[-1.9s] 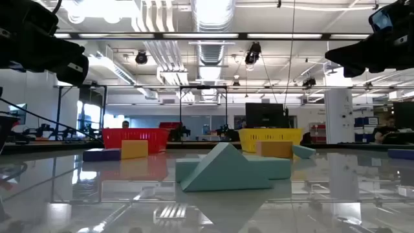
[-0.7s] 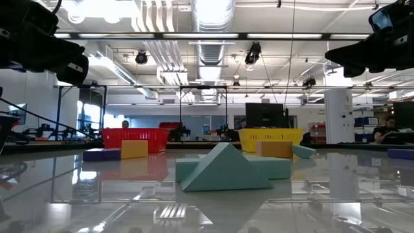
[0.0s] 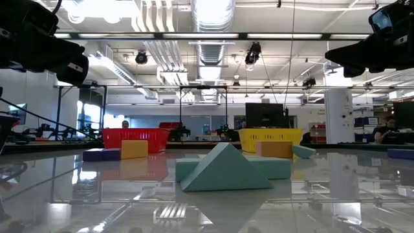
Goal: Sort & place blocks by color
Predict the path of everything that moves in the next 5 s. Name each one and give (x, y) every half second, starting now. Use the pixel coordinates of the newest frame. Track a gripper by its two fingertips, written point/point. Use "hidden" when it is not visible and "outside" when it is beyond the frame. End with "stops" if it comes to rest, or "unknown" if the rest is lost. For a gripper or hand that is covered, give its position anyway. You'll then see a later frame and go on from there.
robot's left gripper: (78, 55)/(77, 54) (78, 55)/(77, 54) (78, 55)/(77, 54) (78, 55)/(77, 54) (78, 55)/(77, 54) (78, 55)/(77, 54) (81, 32)/(80, 32) outside outside outside (96, 2)/(96, 1)
robot's right gripper: (327, 64)/(326, 65) (327, 64)/(326, 65) (327, 64)/(326, 65) (327, 64)/(326, 65) (327, 64)/(326, 65) (327, 64)/(326, 65) (326, 56)/(325, 57) (323, 49)/(322, 50) (315, 43)/(314, 45) (306, 39)/(305, 40) (286, 36)/(286, 37)

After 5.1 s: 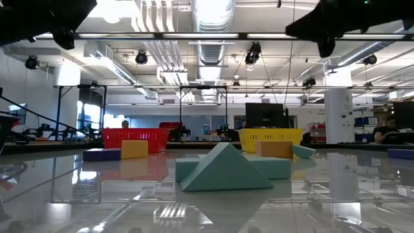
orange cube block: (267, 149) (267, 149) (267, 149) (267, 149) (267, 149) (267, 149) (266, 149) (261, 145) (246, 123) (242, 107) (251, 119)
robot's right gripper: (281, 38)/(281, 39) (258, 51)/(259, 51) (252, 72)/(251, 72) (251, 96)/(251, 96) (256, 102)/(255, 102) (266, 125)/(262, 125) (271, 148)/(266, 146) (266, 145)/(263, 144) (235, 112)/(234, 112) (259, 107)/(256, 106) (257, 115)/(255, 115)

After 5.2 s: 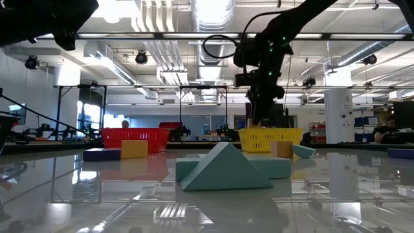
long purple block: (96, 155) (96, 155) (96, 155) (96, 155) (96, 155) (96, 155) (94, 155) (88, 154) (82, 154) stops
robot's left gripper: (99, 6)/(99, 5) (99, 5)/(99, 5) (105, 13)/(105, 12) (130, 25)/(130, 24) (123, 85)/(123, 85) (88, 118)/(88, 118) (95, 144)/(95, 144) (92, 148)/(92, 148) (70, 132)/(70, 132) (76, 128)/(80, 128) (80, 146)/(86, 150)
robot's right gripper: (255, 121)/(254, 121) (254, 123)/(253, 122) (250, 88)/(250, 90) (253, 54)/(251, 57) (264, 40)/(262, 44) (272, 36)/(268, 40) (275, 34)/(271, 38) (275, 34)/(271, 38) (275, 35)/(271, 38) (277, 38)/(273, 42) (277, 38)/(273, 41)

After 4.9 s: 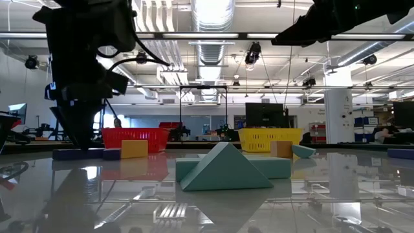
long purple block: (79, 154) (78, 154) (82, 142) (51, 72) hidden hidden hidden hidden hidden hidden hidden
robot's left gripper: (79, 144)/(86, 148) (76, 153)/(80, 156) (80, 140)/(82, 141) (69, 78)/(74, 76) outside outside outside (34, 87)/(46, 84) (115, 107)/(124, 105) (131, 132)/(140, 132) (123, 141)/(132, 142)
robot's right gripper: (277, 38)/(273, 41) (277, 38)/(273, 42) (277, 38)/(273, 42) (279, 44)/(275, 48) (280, 49)/(276, 52) stops

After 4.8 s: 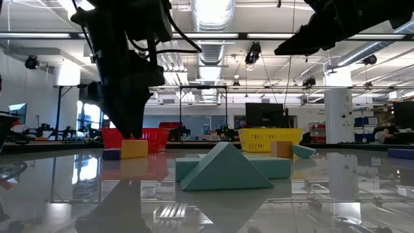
orange rectangular block: (135, 149) (134, 149) (139, 148) (204, 58) (232, 19) (233, 16) (233, 28) (247, 84) (274, 123) hidden hidden
robot's left gripper: (129, 136)/(138, 136) (128, 143)/(137, 144) (136, 140)/(142, 140) (215, 43)/(218, 38) (223, 19)/(227, 12) (224, 17)/(228, 10) (223, 19)/(230, 7) (192, 38)/(198, 29) (179, 52)/(186, 43) (153, 86)/(164, 79) (125, 112)/(138, 106)
robot's right gripper: (280, 47)/(276, 51) (280, 47)/(276, 51) (280, 47)/(276, 51) (267, 21)/(261, 27) (242, 7)/(236, 15) (236, 9)/(234, 12) (236, 14)/(235, 15) (252, 85)/(253, 85) (269, 113)/(269, 113) (268, 113)/(270, 112) (264, 105)/(268, 104)

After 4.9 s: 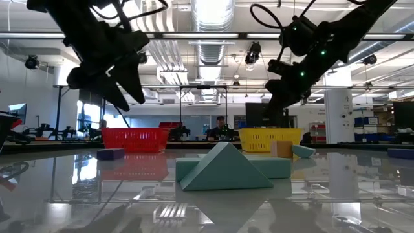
teal half-round block: (303, 151) (303, 151) (303, 151) (303, 151) (303, 151) (303, 151) (307, 147) (314, 140) (258, 52) (235, 37) (232, 38)
robot's left gripper: (128, 108)/(141, 101) (125, 130)/(140, 125) (136, 120)/(150, 114) (145, 111)/(156, 109) (147, 109)/(156, 108) (146, 109)/(156, 109) (148, 108)/(158, 107) (164, 100)/(172, 97) (209, 47)/(213, 41) (227, 18)/(233, 6) (234, 33)/(241, 25)
robot's right gripper: (266, 109)/(270, 108) (256, 78)/(259, 78) (251, 56)/(251, 59) (296, 96)/(297, 98) (320, 123)/(319, 123) (304, 144)/(303, 140) (303, 158)/(304, 154) (313, 138)/(312, 137) (258, 51)/(255, 56) (235, 40)/(232, 44) (229, 40)/(227, 44)

